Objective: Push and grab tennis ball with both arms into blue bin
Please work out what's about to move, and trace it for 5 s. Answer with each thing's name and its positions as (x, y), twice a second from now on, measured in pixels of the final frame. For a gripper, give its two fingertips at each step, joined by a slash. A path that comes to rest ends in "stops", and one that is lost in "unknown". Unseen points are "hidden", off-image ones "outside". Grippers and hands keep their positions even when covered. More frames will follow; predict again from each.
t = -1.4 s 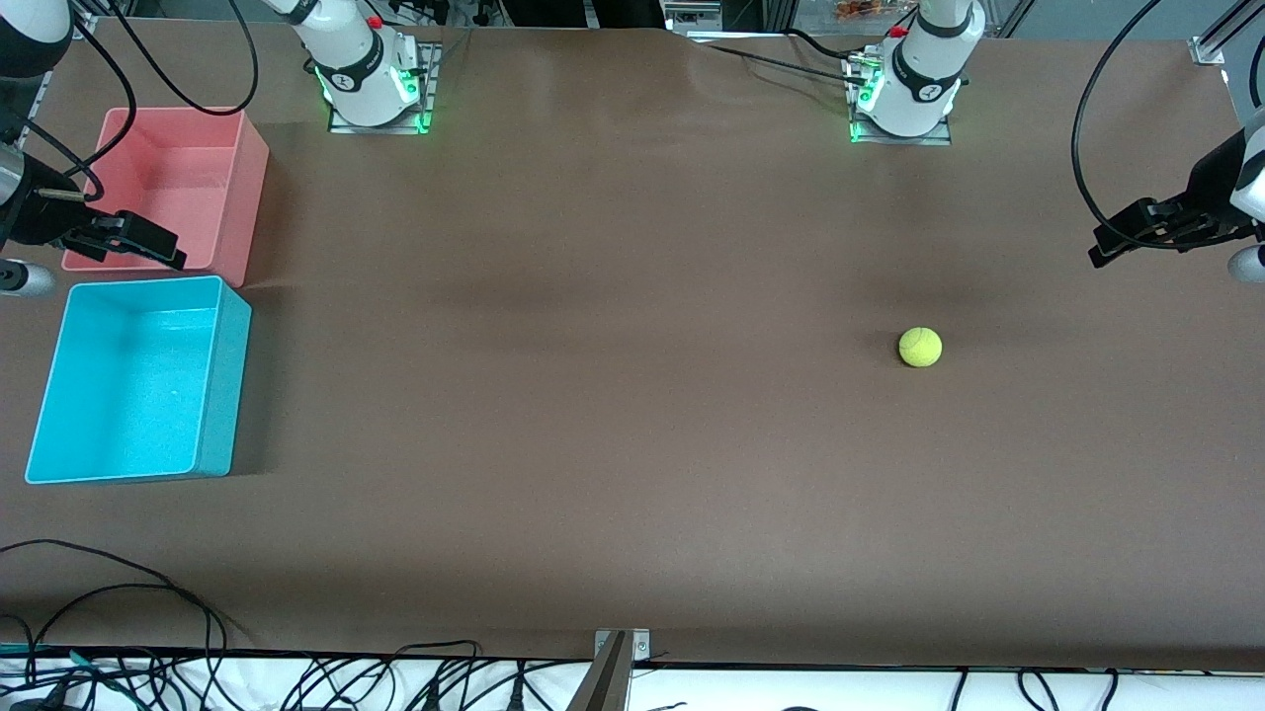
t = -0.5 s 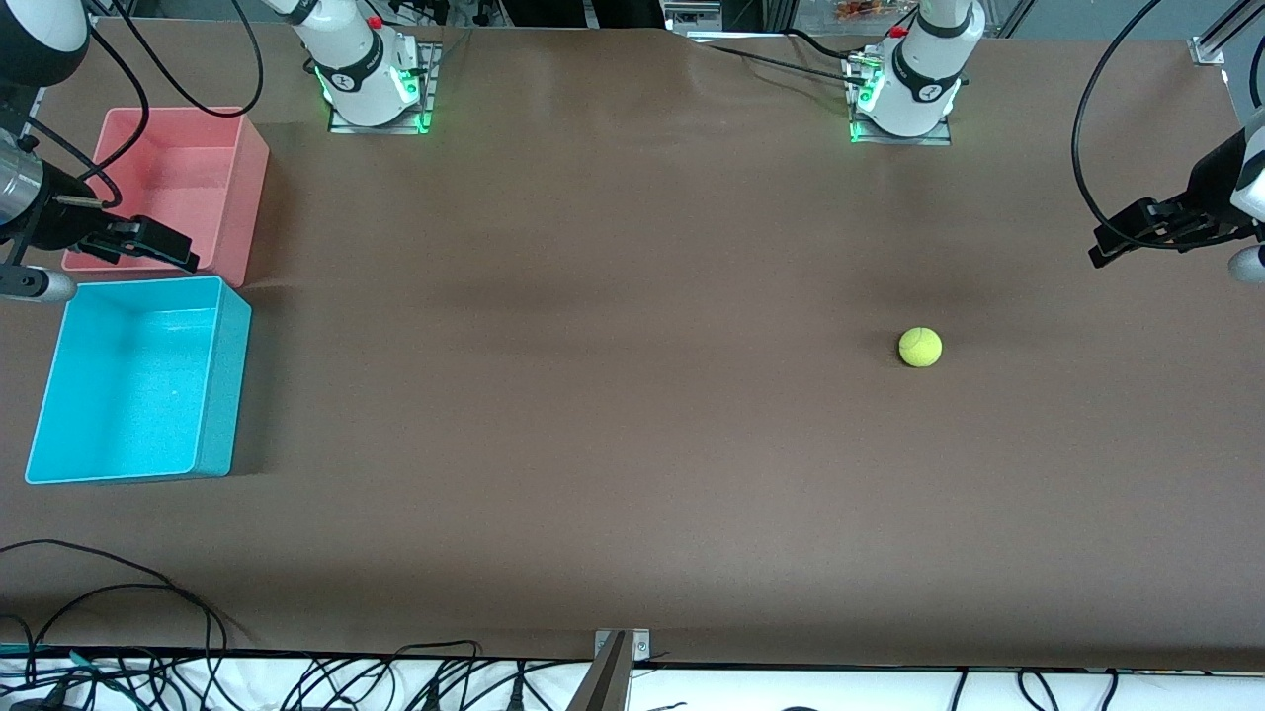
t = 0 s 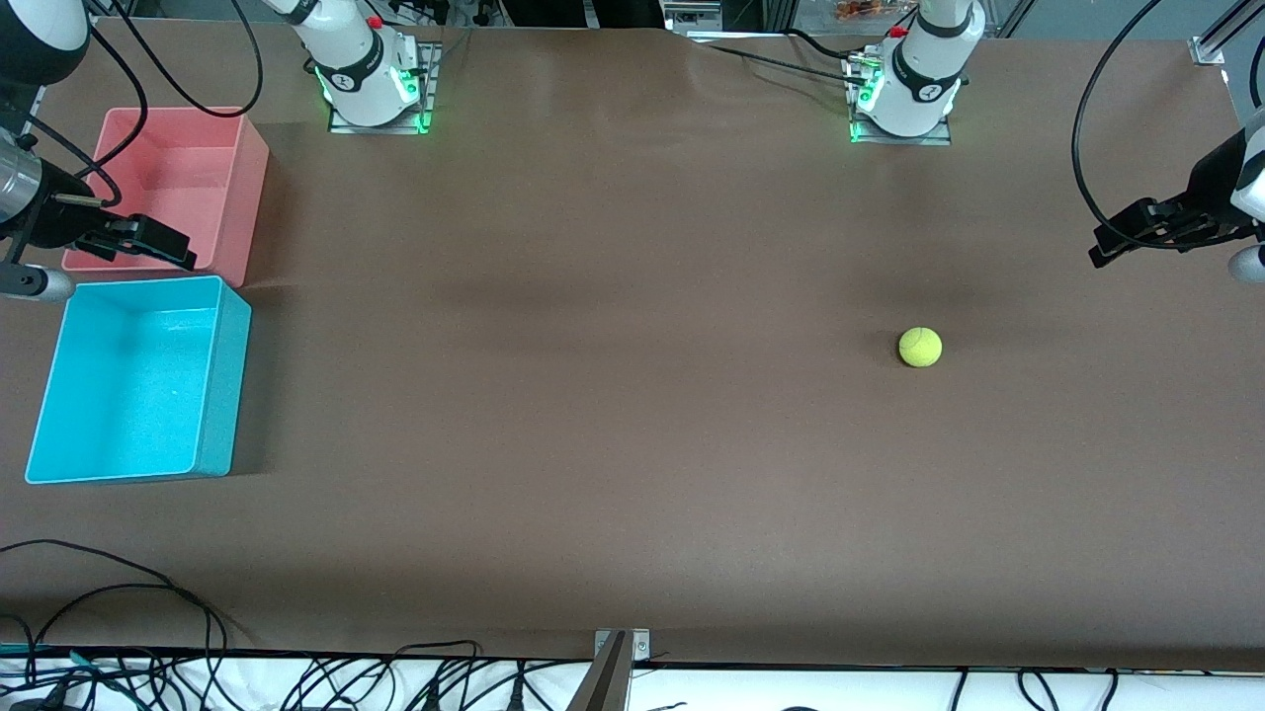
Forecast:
robot's left gripper: (1096, 257)/(1172, 244) (1092, 257)/(1168, 244) (1072, 255)/(1150, 245) (1050, 252)/(1128, 245) (1022, 248)/(1102, 244) (991, 251)/(1069, 250) (1001, 268)/(1080, 265) (1000, 271)/(1078, 268) (995, 270)/(1071, 267) (998, 271)/(1075, 268) (1018, 278)/(1092, 272)

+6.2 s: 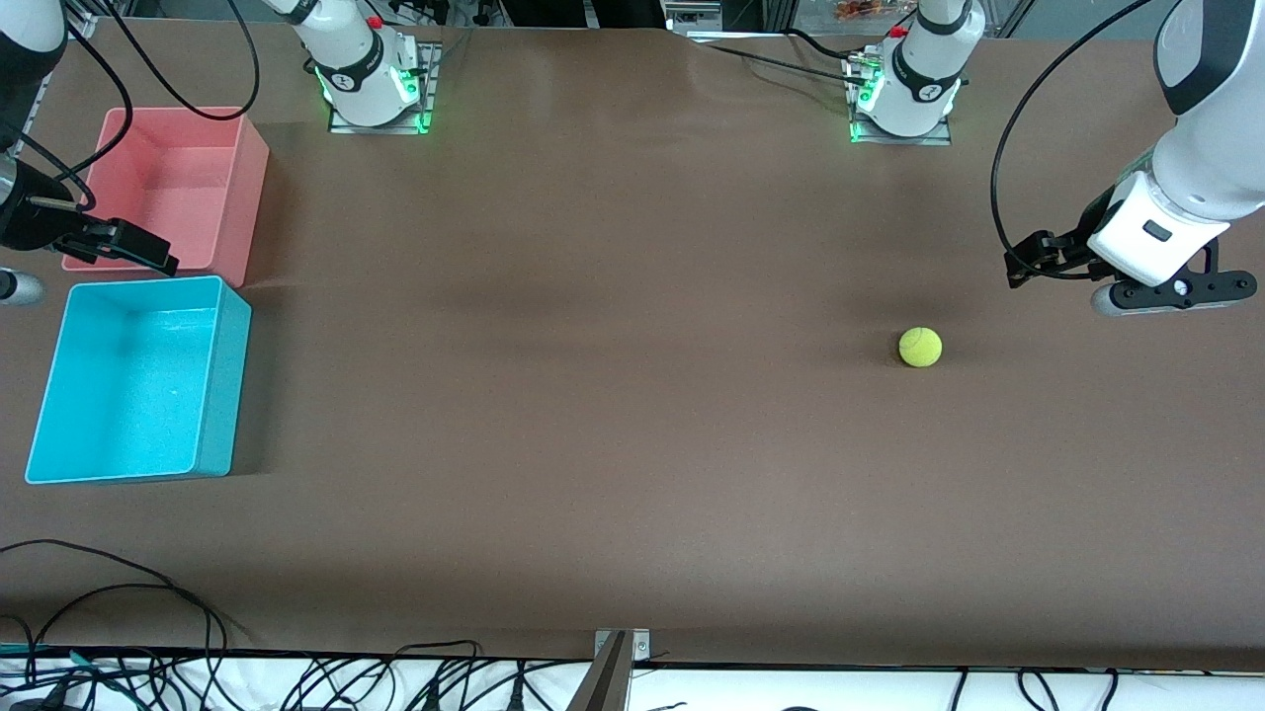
robot's left gripper: (1014, 278)/(1088, 272) (1010, 281)/(1084, 275) (1015, 296)/(1087, 289) (1011, 330)/(1077, 321) (973, 349)/(1031, 341) (960, 358)/(1012, 351) (977, 358)/(989, 358) (978, 356)/(978, 356) (976, 348)/(976, 348) (970, 345)/(970, 346) (962, 351)/(962, 351)

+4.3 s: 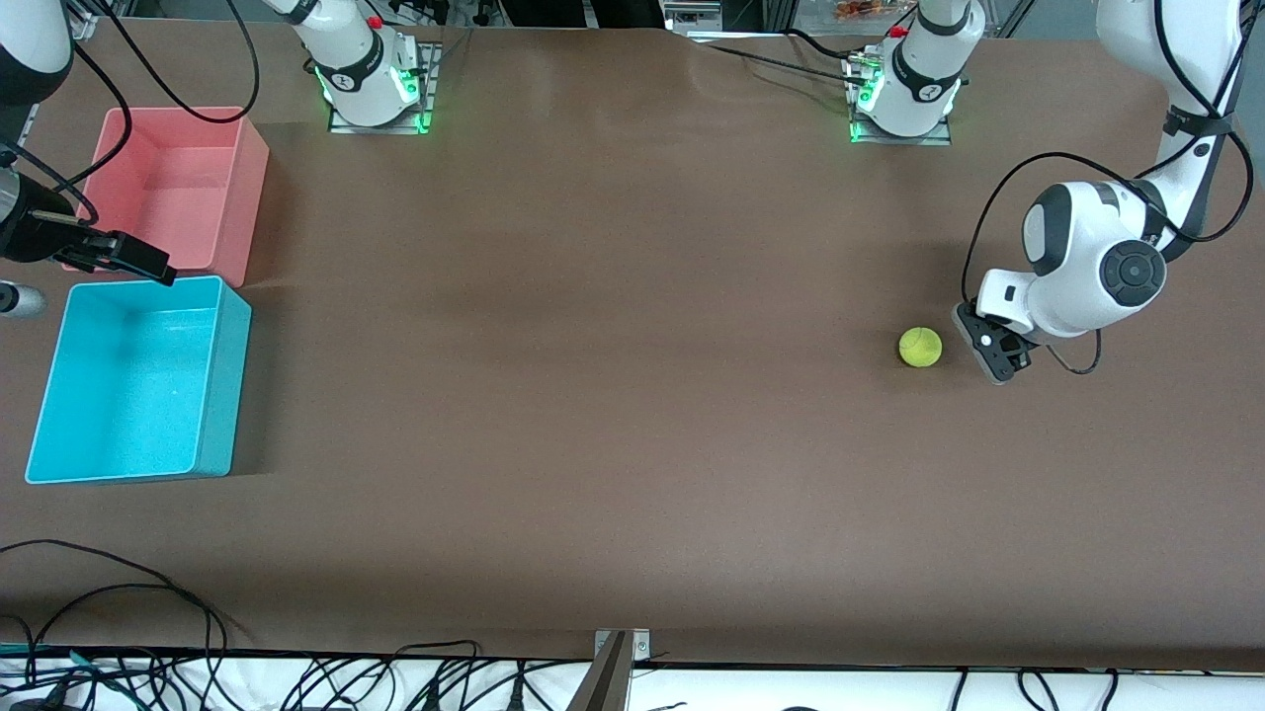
yellow tennis ball: (919, 348) (919, 348) (919, 348) (919, 348) (886, 343) (809, 334) (732, 324) (660, 307) (603, 293) (564, 276) (549, 270)
robot's left gripper: (974, 344)/(974, 344) (961, 349)/(961, 349) (959, 352)/(960, 352) (955, 354)/(955, 355) (934, 355)/(934, 356) (861, 353)/(861, 354) (861, 355)/(861, 355) (861, 355)/(861, 356) (862, 356)/(862, 357) (864, 359)/(864, 360) (910, 356)/(921, 374)
robot's right gripper: (97, 266)/(169, 278) (99, 267)/(170, 279) (99, 267)/(170, 279) (99, 267)/(170, 279) (98, 267)/(170, 279) (98, 267)/(170, 279) (98, 267)/(170, 279) (100, 269)/(172, 281) (119, 283)/(192, 284) (144, 307)/(211, 284) (229, 316)/(285, 277)

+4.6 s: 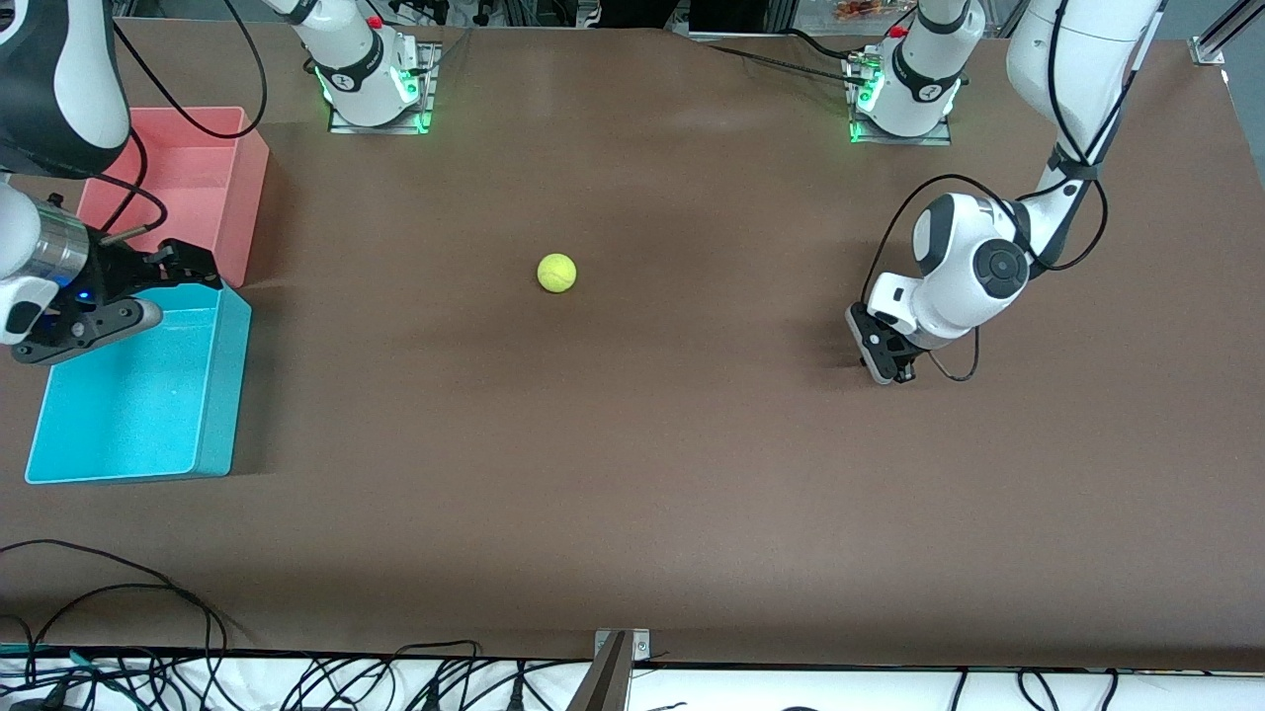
yellow tennis ball: (557, 273) (548, 269) (538, 266) (528, 263) (528, 263) (528, 263) (528, 263) (528, 263) (526, 264) (521, 269) (440, 285)
robot's left gripper: (867, 362)/(867, 362) (919, 352)/(935, 376) (987, 337)/(1030, 380) (1058, 325)/(1116, 365) (1073, 287)/(1140, 316) (1056, 241)/(1136, 253) (1115, 187)/(1205, 188) (1048, 189)/(1133, 190) (1050, 191)/(1133, 192) (1060, 201)/(1141, 200) (1064, 202)/(1146, 201)
robot's right gripper: (150, 308)/(216, 283) (248, 317)/(302, 275) (321, 307)/(368, 267) (381, 286)/(434, 262) (430, 272)/(483, 257) (459, 260)/(510, 248) (496, 261)/(544, 250) (507, 262)/(554, 250) (499, 266)/(542, 256) (504, 267)/(535, 260) (450, 286)/(483, 278)

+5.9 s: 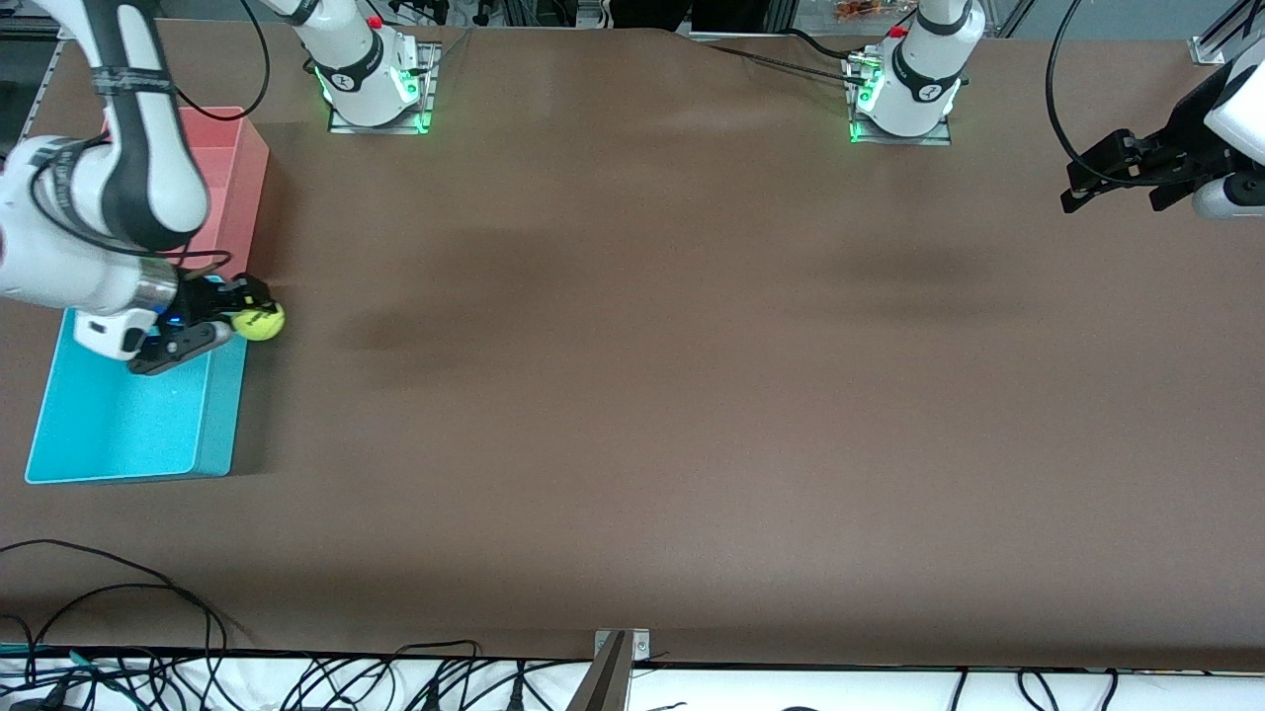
yellow tennis ball: (259, 318) (199, 330) (172, 337) (160, 342) (165, 348) stops
robot's right gripper: (233, 324)/(267, 308) (166, 342)/(198, 322) (145, 338)/(173, 317) (140, 351)/(169, 330) (140, 354)/(169, 332) (118, 365)/(161, 332) (98, 374)/(144, 341) (96, 403)/(151, 373) (144, 363)/(203, 348) (141, 307)/(207, 299) (129, 268)/(198, 261)

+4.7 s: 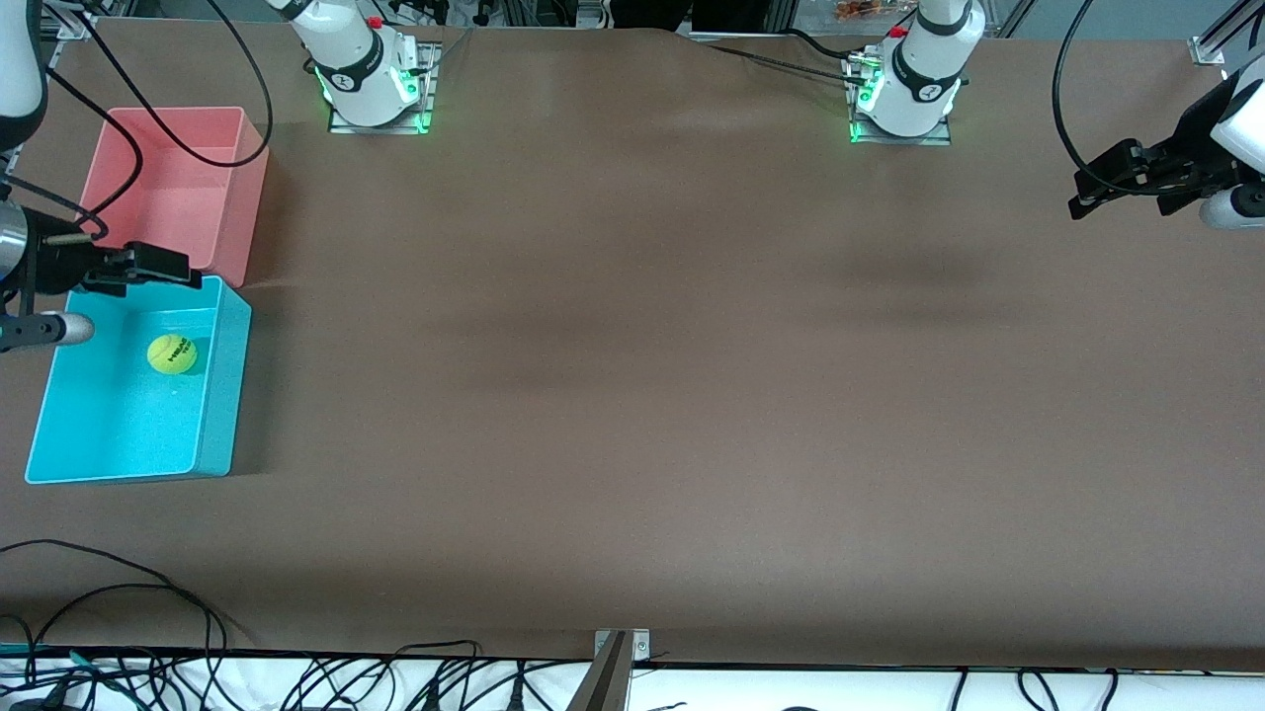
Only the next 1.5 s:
robot's right gripper: (129, 289)/(197, 281) (125, 260)/(195, 253) (124, 248)/(194, 243) (105, 253)/(176, 257)

